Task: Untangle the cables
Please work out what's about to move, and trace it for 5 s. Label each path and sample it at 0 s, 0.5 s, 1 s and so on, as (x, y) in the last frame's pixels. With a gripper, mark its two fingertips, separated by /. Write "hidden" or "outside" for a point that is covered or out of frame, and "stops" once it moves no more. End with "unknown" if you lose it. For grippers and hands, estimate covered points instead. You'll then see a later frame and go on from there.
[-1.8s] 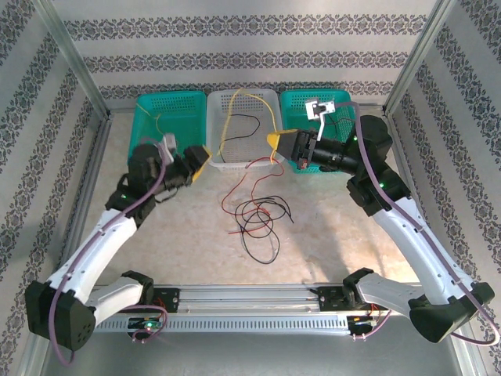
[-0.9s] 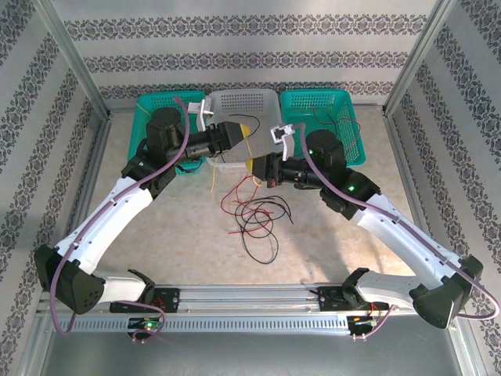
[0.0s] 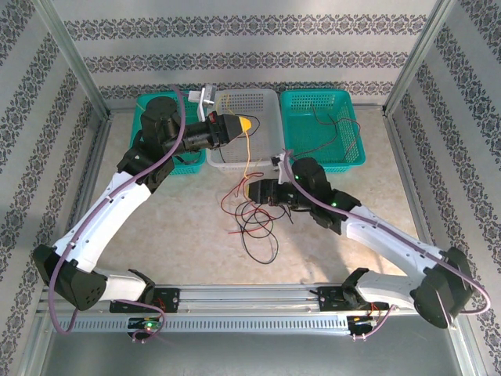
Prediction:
yellow cable: (243, 132) (243, 132) (242, 130) (240, 127) (221, 114) (215, 113) (215, 114) (200, 96) (180, 86) (164, 122) (171, 134)
red cable: (247, 195) (247, 195) (246, 195) (243, 192) (233, 177) (230, 177) (231, 180) (244, 197) (258, 212) (266, 206) (275, 186)
robot's left gripper: (249, 124)/(249, 124) (250, 125)/(250, 125) (251, 127)/(251, 127) (252, 125)/(252, 125) (231, 102)/(231, 102) (222, 98)/(222, 98) (224, 101)/(224, 101) (224, 99)/(224, 99) (179, 57)/(179, 57) (175, 104)/(175, 104) (175, 136)/(191, 135)
robot's right gripper: (247, 188)/(256, 188) (264, 169)/(275, 172) (255, 162)/(260, 165) (239, 178)/(241, 179) (250, 213)/(257, 218) (238, 180)/(254, 179) (234, 163)/(249, 161) (246, 168)/(246, 168) (278, 212)/(278, 212) (281, 206)/(282, 206) (287, 174)/(287, 174)

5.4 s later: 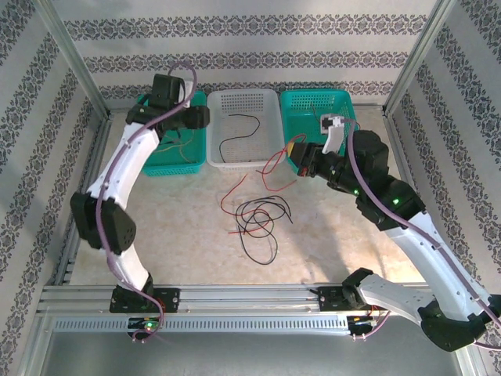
red cable: (278, 164) (290, 155) (319, 131) (325, 125) (312, 135) stops
black cable: (259, 237) (259, 237) (259, 237) (259, 237) (259, 237) (259, 237) (259, 237) (260, 233) (263, 222) (267, 203) (274, 172)
robot's left gripper: (188, 116)/(205, 117) (243, 170)/(256, 177) (243, 179)/(257, 187) (224, 179)/(246, 186) (222, 180)/(244, 187) (220, 198)/(236, 201) (214, 192)/(228, 192) (216, 192)/(228, 193) (214, 200)/(226, 201) (240, 197)/(251, 200) (266, 180)/(274, 187)
robot's right gripper: (289, 146)/(290, 146) (298, 135)/(298, 135) (347, 104)/(347, 105) (343, 97)/(349, 102) (325, 128)/(338, 136) (271, 215)/(287, 216) (255, 230)/(268, 228) (255, 225)/(262, 223) (259, 214)/(259, 214) (267, 192)/(267, 192) (274, 159)/(274, 159)

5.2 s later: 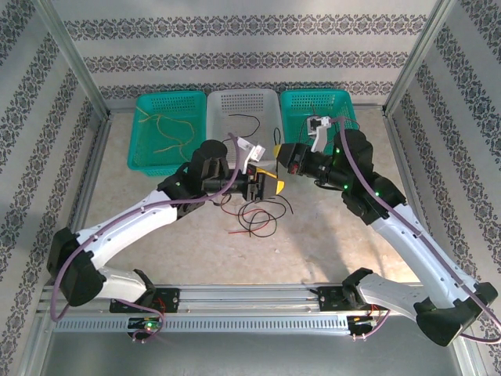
black cable: (277, 159) (265, 138) (256, 132) (252, 134) stops
black cable: (265, 214) (265, 214) (265, 214) (265, 214) (265, 214) (265, 214) (265, 212) (265, 209) (268, 202) (274, 191) (287, 182)
black cable: (262, 213) (262, 213) (262, 213) (262, 213) (262, 213) (262, 213) (262, 212) (262, 211) (264, 200) (269, 184) (272, 172)
robot's left gripper: (276, 179)/(283, 184) (280, 169)/(280, 169) (255, 97)/(255, 97) (245, 119)/(262, 124) (219, 141)/(236, 146) (213, 177)/(228, 179) (217, 176)/(232, 178) (229, 180)/(241, 181) (255, 191)/(265, 194) (257, 185)/(265, 188) (257, 191)/(257, 191)
robot's right gripper: (275, 149)/(275, 149) (287, 132)/(289, 134) (310, 154)/(315, 159) (312, 171)/(317, 176) (278, 207)/(290, 210) (273, 218)/(285, 221) (272, 222)/(279, 225) (273, 221)/(273, 221) (278, 194)/(279, 194) (284, 175)/(284, 175) (303, 164)/(303, 164)

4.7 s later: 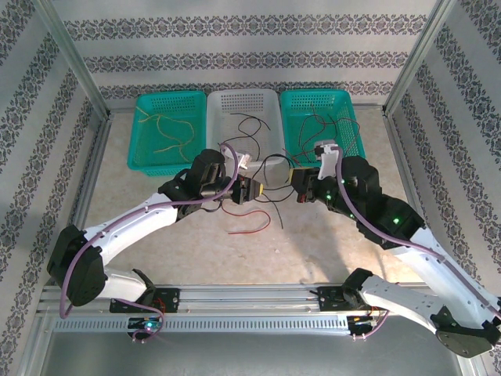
black cable: (276, 186) (287, 181) (290, 179) (287, 177) (278, 171) (270, 164) (259, 165) (247, 166) (241, 152) (237, 127) (237, 126)
black cable: (271, 177) (269, 184) (261, 213) stops
robot's left gripper: (258, 186)/(262, 187) (255, 194)/(255, 194) (243, 206)/(253, 210) (237, 178)/(248, 186) (267, 175)/(274, 184) (275, 176)/(275, 177) (272, 175)/(272, 175) (264, 164)/(264, 164) (245, 141)/(245, 141) (243, 98)/(243, 98) (245, 79)/(246, 79)
robot's right gripper: (291, 171)/(291, 171) (307, 161)/(307, 161) (307, 159)/(307, 159) (304, 157)/(304, 157) (290, 147)/(290, 147) (283, 142)/(283, 142) (288, 148)/(288, 148) (308, 148)/(313, 159) (310, 159)/(320, 168) (297, 178)/(309, 185) (298, 183)/(310, 189)

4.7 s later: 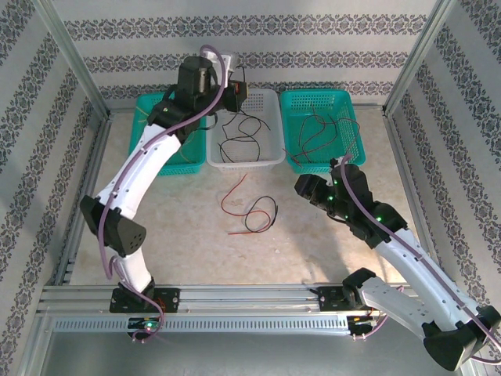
black cable: (236, 117) (238, 132) (237, 145) stops
black cable: (261, 214) (261, 214) (261, 214) (261, 214) (261, 214) (258, 211) (251, 199) (243, 181) (243, 181) (240, 184) (238, 186)
robot's left gripper: (244, 87)/(244, 87) (239, 84)/(255, 86) (225, 131)/(242, 133) (210, 186)/(218, 187) (207, 189)/(213, 189) (204, 188)/(213, 188) (216, 184)/(225, 183) (229, 179)/(235, 177) (234, 176)/(240, 173) (238, 172)/(242, 166) (239, 174)/(243, 170)
robot's right gripper: (298, 181)/(310, 188) (298, 185)/(309, 192) (289, 191)/(301, 196) (264, 210)/(274, 212) (244, 225)/(253, 224) (246, 224)/(246, 224) (233, 203)/(233, 203) (234, 190)/(234, 190) (238, 187)/(238, 187) (233, 194)/(233, 194) (231, 203)/(231, 203)

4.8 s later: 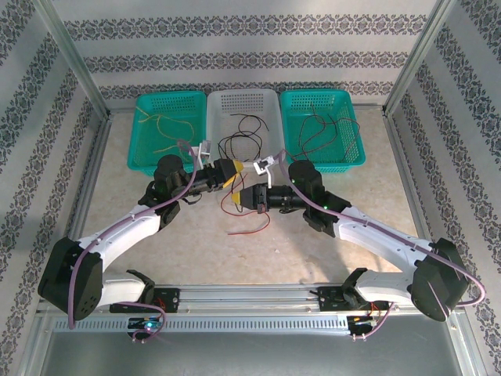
black cable: (238, 187) (237, 185) (237, 182) (239, 175) (239, 174) (239, 176) (239, 177) (234, 151) (234, 123) (244, 143) (244, 143)
robot's left gripper: (238, 172)/(242, 166) (241, 176)/(242, 174) (240, 169)/(240, 169) (241, 159)/(241, 159) (242, 161)/(242, 161) (243, 171)/(243, 171) (245, 173)/(245, 173) (237, 140)/(237, 140) (235, 102)/(235, 102) (224, 105)/(242, 98) (197, 134)/(219, 132)
robot's right gripper: (232, 197)/(233, 197) (228, 207)/(228, 207) (239, 198)/(249, 195) (253, 178)/(266, 178) (251, 168)/(256, 168) (261, 147)/(261, 147) (256, 155)/(260, 155) (287, 161)/(303, 162) (293, 180)/(307, 183) (283, 188)/(297, 190) (256, 203)/(270, 201)

